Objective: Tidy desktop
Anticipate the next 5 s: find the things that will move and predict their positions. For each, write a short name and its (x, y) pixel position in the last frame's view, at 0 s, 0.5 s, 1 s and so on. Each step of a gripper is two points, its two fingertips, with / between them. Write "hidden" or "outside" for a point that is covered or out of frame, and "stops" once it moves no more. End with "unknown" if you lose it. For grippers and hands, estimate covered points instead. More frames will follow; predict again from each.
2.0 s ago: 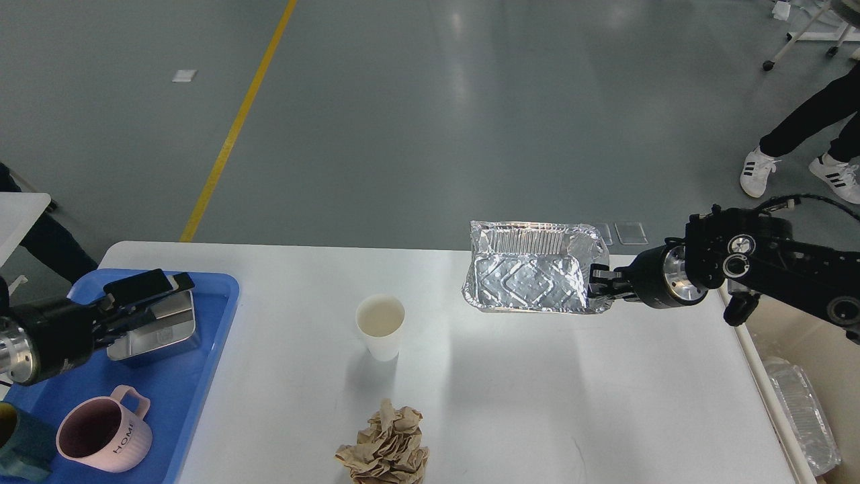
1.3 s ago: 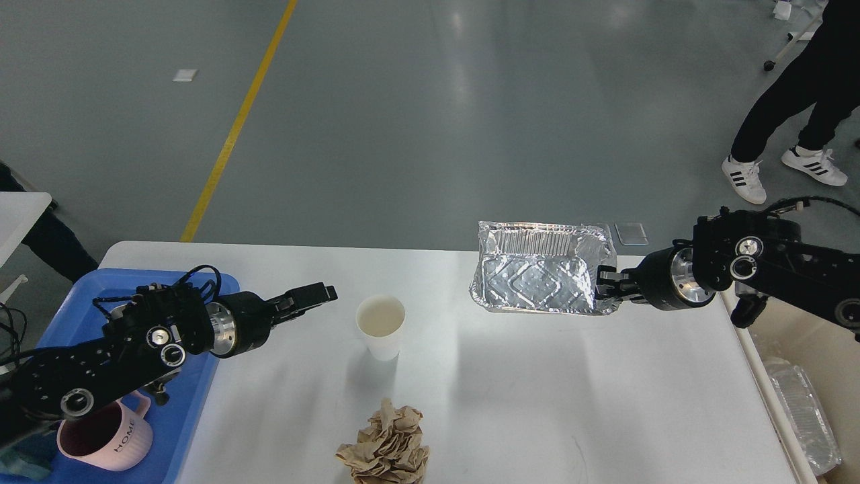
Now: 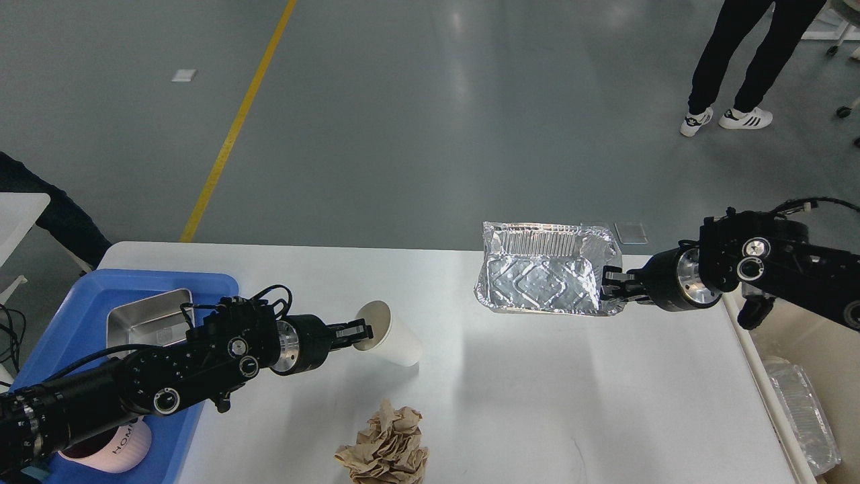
aluminium foil tray: (550, 269) (543, 271) (540, 272) (539, 271) (535, 269) (530, 266) stops
white paper cup: (387, 333) (333, 280) (326, 215) (404, 180) (476, 200) (522, 226) (560, 242) stops
robot's left gripper: (368, 327)/(368, 327) (318, 278)/(318, 278) (281, 192)/(281, 192) (400, 159)/(400, 159) (500, 214)/(500, 214) (535, 220)/(519, 218) (555, 219)/(505, 214) (543, 190)/(492, 191) (391, 167)/(346, 172) (237, 228)/(192, 241) (164, 249)/(117, 267)
robot's right gripper: (598, 291)/(598, 291) (594, 292)/(594, 292) (589, 293)/(589, 293) (588, 293)/(588, 293) (586, 289)/(586, 289) (579, 286)/(579, 286) stops

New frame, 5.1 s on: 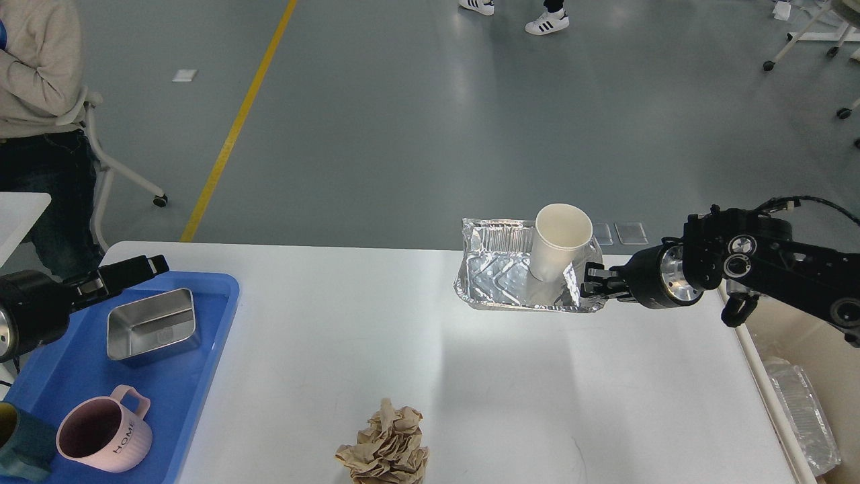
aluminium foil tray: (528, 266) (532, 268) (532, 268) (535, 268) (537, 266) (537, 265) (537, 266) (536, 265) (535, 264) (537, 262) (570, 257)
white paper cup: (560, 242) (563, 243) (563, 243) (564, 243) (567, 242) (567, 242) (568, 242) (566, 241) (566, 239) (572, 238) (608, 237)
crumpled brown paper: (384, 445) (384, 445) (384, 445) (385, 447) (378, 397) (367, 313) (377, 243) (437, 229) (493, 241) (508, 259) (543, 251)
robot's left gripper: (162, 256)/(115, 275) (272, 312)/(232, 328) (357, 398)/(317, 401) (390, 436)/(367, 430) (374, 450)/(374, 450) (353, 330)/(353, 330) (365, 214)/(365, 214) (401, 204)/(400, 203) (490, 227)/(485, 225) (522, 212)/(474, 204) (327, 58)/(318, 110)
robot's right gripper: (578, 288)/(578, 288) (581, 289)/(581, 289) (582, 289)/(582, 289) (582, 289)/(582, 289) (584, 289)/(584, 289) (584, 288)/(584, 288) (587, 288)/(587, 288) (585, 288)/(585, 288) (585, 285)/(585, 285) (585, 283)/(585, 283) (614, 284)/(614, 284)

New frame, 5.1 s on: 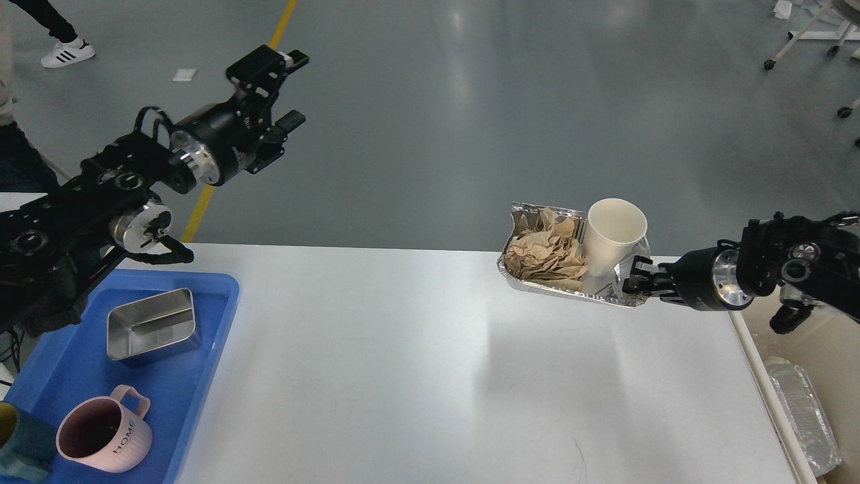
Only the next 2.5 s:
aluminium foil tray: (574, 257) (701, 269) (807, 312) (808, 392) (803, 412) (801, 414)
white paper cup: (613, 237) (746, 261) (852, 304) hidden hidden hidden
crumpled brown paper: (547, 250) (676, 255) (795, 301) (826, 425) (832, 467) (830, 467)
robot's left gripper: (292, 54)/(293, 109) (153, 113)/(204, 157) (111, 169)/(175, 197) (132, 172)/(195, 199) (129, 180)/(190, 207) (128, 211)/(187, 237)
robot's right gripper: (622, 283)/(622, 283) (738, 312)/(738, 312) (853, 360)/(853, 361) outside (809, 229)/(809, 283) (682, 148)/(634, 190)

